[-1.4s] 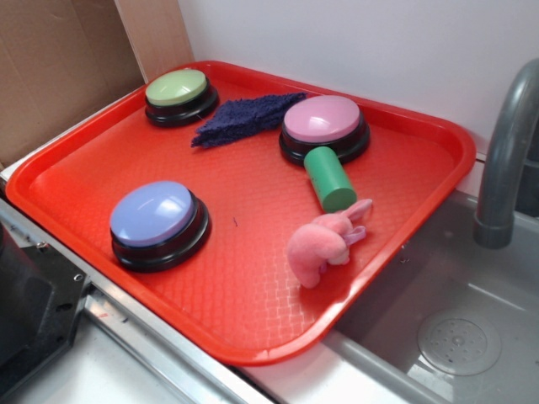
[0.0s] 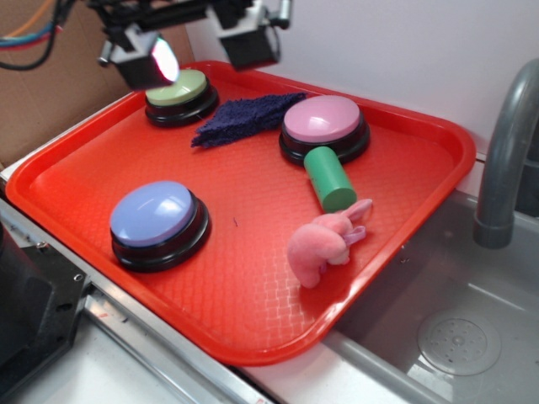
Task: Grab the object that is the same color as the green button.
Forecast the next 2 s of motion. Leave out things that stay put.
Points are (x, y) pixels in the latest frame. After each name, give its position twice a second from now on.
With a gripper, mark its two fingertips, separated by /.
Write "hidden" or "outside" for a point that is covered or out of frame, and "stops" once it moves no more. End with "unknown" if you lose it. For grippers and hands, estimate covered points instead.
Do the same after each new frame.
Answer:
green cylinder: (330, 179) (330, 179) (330, 179) (323, 181) (317, 183)
robot's right gripper: (178, 86)/(258, 67) (257, 171)/(328, 143) (295, 191)/(361, 164) (294, 201)/(353, 169) (301, 202)/(346, 179)

